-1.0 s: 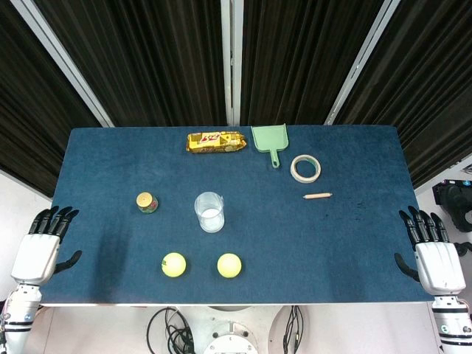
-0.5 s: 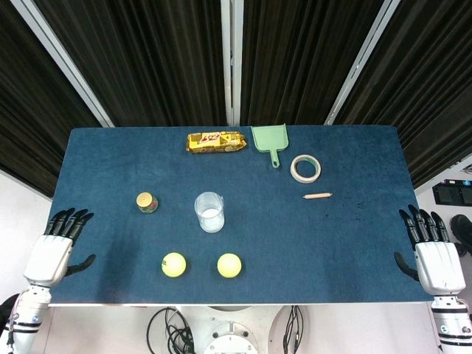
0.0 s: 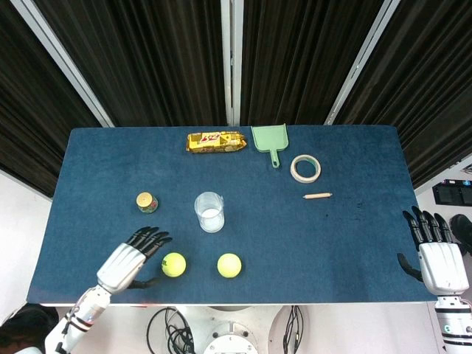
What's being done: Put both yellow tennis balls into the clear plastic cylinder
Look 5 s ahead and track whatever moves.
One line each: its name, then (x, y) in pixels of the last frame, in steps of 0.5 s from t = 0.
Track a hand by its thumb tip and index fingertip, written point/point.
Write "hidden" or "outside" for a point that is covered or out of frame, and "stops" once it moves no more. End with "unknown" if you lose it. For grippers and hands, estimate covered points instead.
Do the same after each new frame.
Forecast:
yellow tennis ball: (173, 265) (173, 265) (172, 266) (173, 241) (187, 207) (199, 203) (204, 210) (208, 219) stops
left robot hand: (159, 280)/(172, 239) (174, 283)/(190, 246) (170, 282)/(182, 257) (176, 256)/(183, 231) (192, 221)/(195, 196) (204, 217)/(210, 188) (206, 220)/(216, 181) (208, 238)/(221, 196) (211, 275)/(231, 243) (219, 286)/(243, 256) (221, 282)/(242, 257)

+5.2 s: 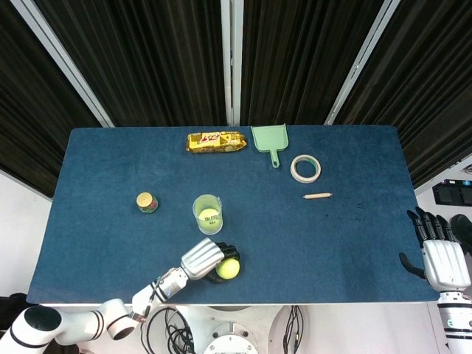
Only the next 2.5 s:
yellow tennis ball: (228, 267) (223, 244) (214, 223) (207, 209) (207, 214) (208, 213)
left robot hand: (221, 280)/(239, 258) (220, 260)/(234, 234) (215, 239)/(224, 212) (209, 222)/(214, 191) (198, 223)/(205, 181) (162, 228)/(172, 192)

